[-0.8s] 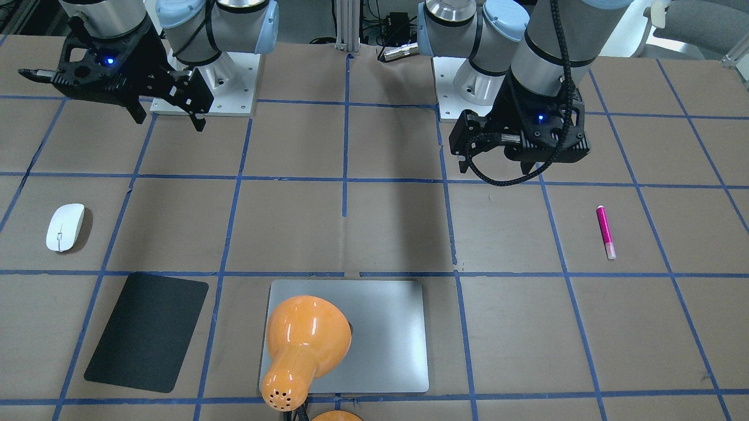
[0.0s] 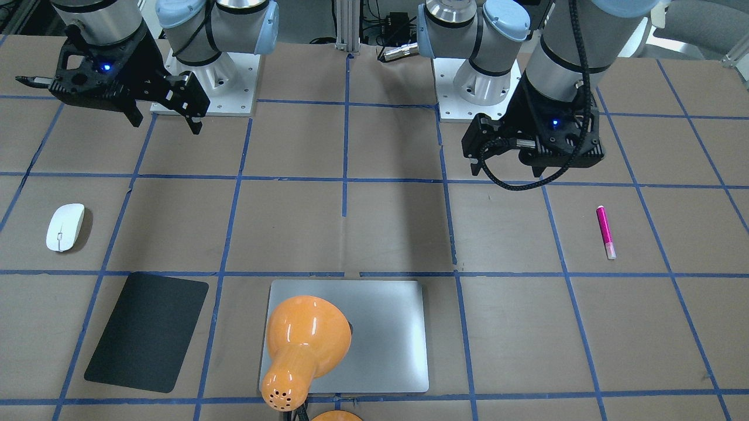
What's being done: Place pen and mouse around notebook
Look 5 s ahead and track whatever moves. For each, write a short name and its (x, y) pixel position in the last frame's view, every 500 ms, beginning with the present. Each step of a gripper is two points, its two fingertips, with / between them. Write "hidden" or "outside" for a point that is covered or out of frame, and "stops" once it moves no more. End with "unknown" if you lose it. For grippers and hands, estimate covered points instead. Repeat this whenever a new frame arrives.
pink pen: (605, 232) (605, 232) (605, 232) (605, 232) (604, 232) (599, 230) (570, 228) (494, 231) (396, 228) (361, 229) (350, 232)
robot's left gripper: (532, 173)/(477, 171) (588, 178)/(538, 172) (641, 203)/(597, 196) (635, 226)/(596, 221) (616, 233)/(589, 230) (602, 233)/(595, 233) (576, 229)/(570, 231) (494, 231)/(489, 236) (388, 227)/(385, 234) (355, 224)/(354, 230) (348, 230)/(346, 241)
robot's right gripper: (197, 131)/(143, 124) (162, 142)/(111, 131) (86, 174)/(38, 156) (62, 208)/(14, 200) (68, 221)/(23, 217) (73, 225)/(29, 224) (79, 230)/(36, 229) (83, 230)/(40, 230) (85, 231)/(45, 231) (85, 231)/(48, 231) (79, 231)/(53, 231)

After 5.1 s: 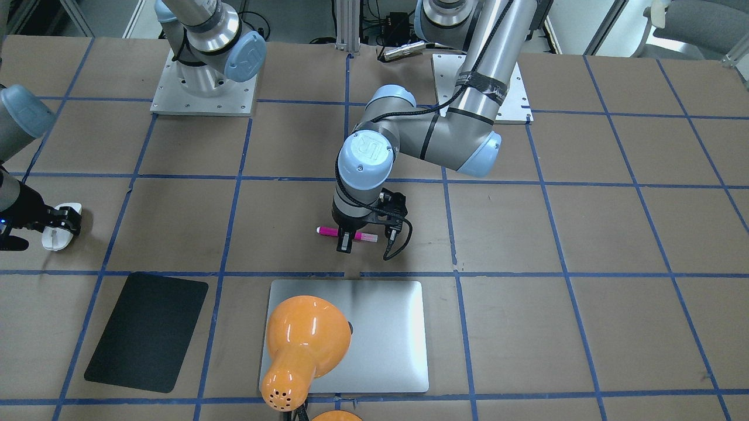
white computer mouse: (61, 227) (76, 261) (92, 295) (107, 330) (125, 337) (142, 344) stops
robot's left gripper: (347, 231)/(344, 245) (366, 228)/(341, 259) (420, 203)/(375, 209) (491, 175)/(441, 173) (513, 156)/(461, 157) (515, 156)/(463, 157) (520, 156)/(467, 157) stops
robot's right gripper: (78, 231)/(52, 231) (67, 243)/(37, 243) (89, 283)/(59, 282) (124, 332)/(94, 331) (155, 349)/(125, 348) (160, 346)/(126, 345) (155, 325)/(106, 323) (153, 234)/(99, 229) (198, 177)/(144, 170) (200, 158)/(146, 150) (196, 151)/(141, 143)

